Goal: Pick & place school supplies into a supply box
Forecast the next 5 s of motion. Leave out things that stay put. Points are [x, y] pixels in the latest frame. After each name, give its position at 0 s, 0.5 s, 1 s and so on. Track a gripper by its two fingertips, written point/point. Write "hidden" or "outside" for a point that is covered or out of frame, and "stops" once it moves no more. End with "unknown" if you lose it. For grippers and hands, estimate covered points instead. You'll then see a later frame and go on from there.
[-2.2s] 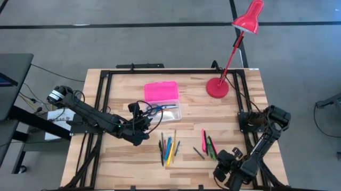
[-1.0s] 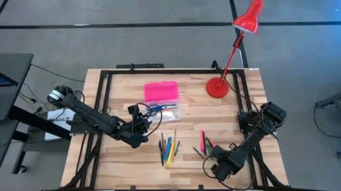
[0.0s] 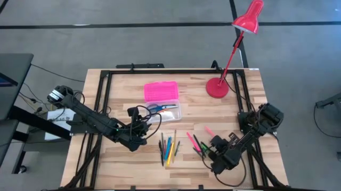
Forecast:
light pink pen: [213, 135] [205, 131] [189, 119] [171, 111] [163, 109] [162, 111] [164, 113] stops
robot's left gripper: [150, 118]/[151, 123] [146, 114]/[148, 120] [139, 117]/[141, 123] [136, 124]/[138, 129] [135, 124]/[137, 130] [135, 124]/[137, 129] [137, 126]/[139, 131] [152, 141]/[151, 146] [161, 144]/[159, 149] [164, 147]/[162, 152] [164, 147]/[161, 152]
robot's right gripper: [221, 142]/[221, 142] [212, 135]/[212, 135] [198, 120]/[198, 120] [180, 112]/[180, 112] [173, 109]/[173, 109] [172, 110]/[172, 109] [172, 111]/[172, 108] [179, 119]/[179, 115] [195, 122]/[196, 118] [205, 127]/[207, 122] [206, 127]/[207, 123]

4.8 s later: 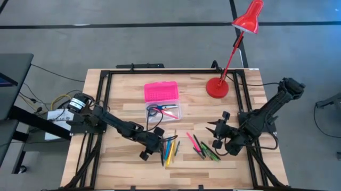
black grip pen: [161, 153] [161, 153] [162, 153] [162, 152] [160, 150] [148, 147] [143, 143] [147, 135] [150, 127] [154, 120] [163, 114]
robot's left gripper: [164, 147]/[161, 152] [164, 148]/[161, 152] [161, 147]/[158, 151] [158, 149]/[156, 151] [154, 149]/[154, 151] [142, 145]/[141, 147] [137, 144]/[137, 145] [137, 143]/[137, 144] [139, 138]/[139, 139] [152, 117]/[152, 118] [158, 111]/[159, 111]

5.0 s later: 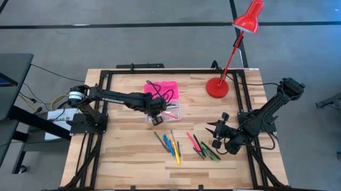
black pen: [211, 151] [211, 151] [211, 151] [211, 151] [211, 151] [211, 151] [212, 150] [213, 147] [210, 142] [203, 132] [196, 122]
robot's left gripper: [158, 111]/[159, 111] [158, 107]/[160, 112] [157, 111]/[158, 116] [157, 117]/[158, 122] [156, 119]/[158, 123] [155, 119]/[157, 123] [152, 118]/[154, 122] [149, 118]/[151, 122] [146, 120]/[148, 124] [143, 120]/[145, 124] [141, 119]/[142, 123]
robot's right gripper: [205, 128]/[207, 124] [205, 128]/[207, 124] [208, 140]/[209, 137] [211, 149]/[211, 146] [212, 150]/[212, 147] [209, 151]/[210, 148] [211, 149]/[212, 146] [214, 146]/[214, 146] [216, 143]/[216, 142] [213, 130]/[213, 130] [195, 122]/[195, 121]

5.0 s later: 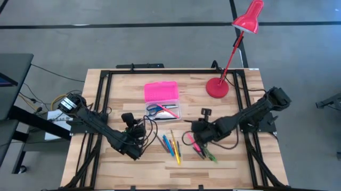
black pen: [196, 122] [178, 108] [172, 109] [167, 112] [166, 116] stops
robot's left gripper: [141, 119]/[142, 123] [139, 121]/[141, 125] [137, 124]/[138, 128] [137, 123]/[139, 127] [137, 123]/[139, 127] [140, 120]/[142, 124] [154, 128]/[154, 133] [162, 139]/[160, 144] [162, 137]/[160, 141] [162, 139]/[160, 142] [159, 140]/[158, 141]
robot's right gripper: [195, 122]/[195, 121] [177, 109]/[177, 109] [167, 110]/[167, 109] [166, 111]/[166, 109] [166, 111]/[167, 105] [177, 120]/[177, 115] [192, 125]/[192, 120] [199, 137]/[199, 132] [203, 138]/[203, 133] stops

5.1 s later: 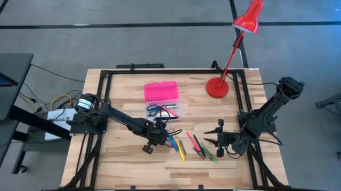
gray pen: [162, 142] [162, 142] [161, 141] [153, 138] hidden hidden hidden [164, 112] stops
gray-green crayon: [183, 147] [188, 145] stops
robot's left gripper: [158, 140]/[158, 141] [155, 141]/[155, 141] [154, 141]/[154, 141] [147, 136]/[146, 137] [151, 125]/[151, 125] [160, 109]/[160, 110] [161, 110]/[161, 110] [160, 107]/[160, 110] [165, 117]/[165, 122] [165, 129]/[165, 133] [164, 130]/[165, 134]
robot's right gripper: [203, 138]/[204, 134] [203, 139]/[204, 134] [203, 139]/[204, 134] [203, 139]/[204, 134] [203, 139]/[204, 134] [203, 139]/[204, 134] [203, 139]/[204, 134] [203, 139]/[204, 134] [206, 139]/[206, 135] [207, 151]/[208, 147] [208, 152]/[209, 148]

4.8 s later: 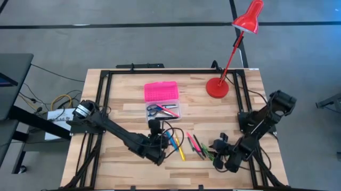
green pen: [210, 153] [212, 151] [212, 149] [213, 147] [214, 145] [214, 143] [214, 141] [213, 138] [212, 135] [211, 129] [200, 119]
robot's left gripper: [165, 129]/[165, 133] [164, 131]/[164, 135] [160, 131]/[160, 135] [149, 117]/[150, 120] [147, 116]/[149, 118] [146, 110]/[147, 112] [146, 106]/[147, 108] [144, 105]/[145, 107] [146, 104]/[147, 106] [143, 99]/[144, 102] [140, 98]/[141, 101]
robot's right gripper: [208, 152]/[209, 148] [208, 152]/[210, 148] [212, 149]/[213, 147] [212, 146]/[213, 145] [212, 146]/[212, 145] [212, 145]/[212, 145] [212, 143]/[212, 143] [211, 140]/[211, 140] [211, 133]/[211, 132] [210, 126]/[210, 126] [201, 119]/[201, 118]

